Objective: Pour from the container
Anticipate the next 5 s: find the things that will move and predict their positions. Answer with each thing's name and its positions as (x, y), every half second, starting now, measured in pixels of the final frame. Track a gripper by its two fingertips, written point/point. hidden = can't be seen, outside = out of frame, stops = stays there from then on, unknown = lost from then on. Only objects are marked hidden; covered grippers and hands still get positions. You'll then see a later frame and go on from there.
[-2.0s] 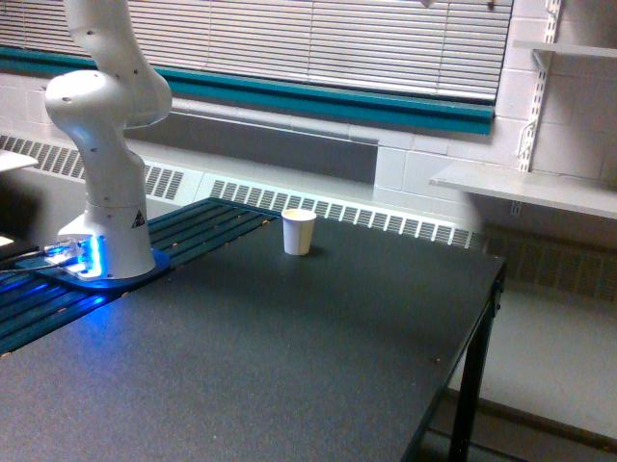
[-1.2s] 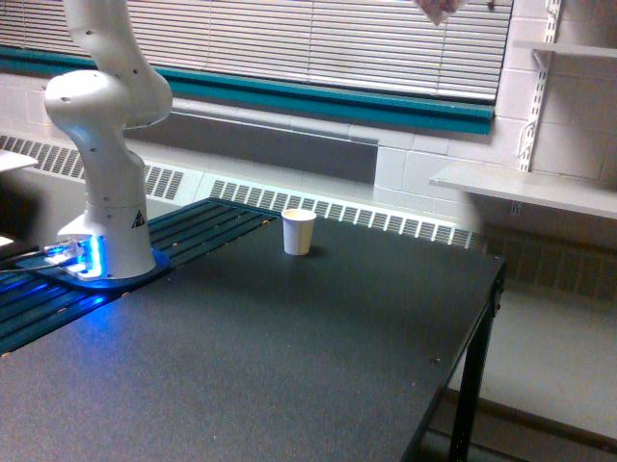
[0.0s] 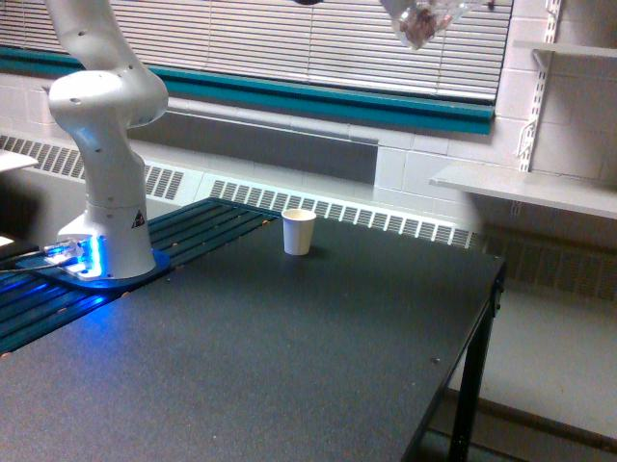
clear plastic container: (431, 11) (408, 26) (377, 52) (365, 70) (359, 82) (352, 96) (345, 112) (338, 118) (333, 122) (325, 126) (313, 133)
small red and white pieces: (418, 25) (395, 44) (361, 71) (350, 87) (345, 98) (338, 112) (331, 126) (325, 132) (319, 136) (312, 140) (300, 147)
gripper: (437, 13)/(436, 15) (411, 33)/(410, 36) (375, 63)/(374, 65) (362, 80)/(360, 82) (357, 92)/(355, 94) (351, 104)/(349, 106) (342, 123)/(340, 125) (339, 126)/(337, 128) (334, 129)/(332, 131) (325, 135)/(323, 137) (310, 144)/(308, 145)

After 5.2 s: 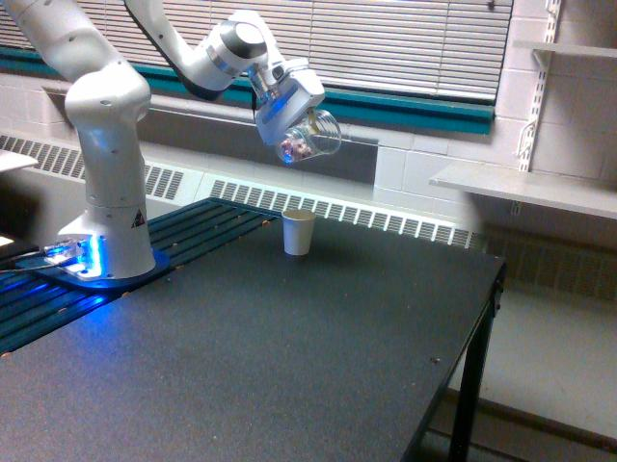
clear plastic container: (308, 136) (305, 142) (303, 151) (302, 156) (301, 161) (300, 166) (297, 171) (296, 175) (294, 178) stops
small red and white pieces: (295, 149) (292, 154) (290, 163) (290, 167) (289, 172) (288, 176) (285, 181) (285, 184) (284, 187) (291, 191) (299, 195)
gripper: (307, 144)/(305, 145) (304, 149)/(302, 150) (301, 157)/(299, 159) (301, 162)/(299, 164) (300, 167)/(298, 169) (299, 172)/(296, 174) (296, 177)/(293, 179) (294, 180)/(292, 182) stops

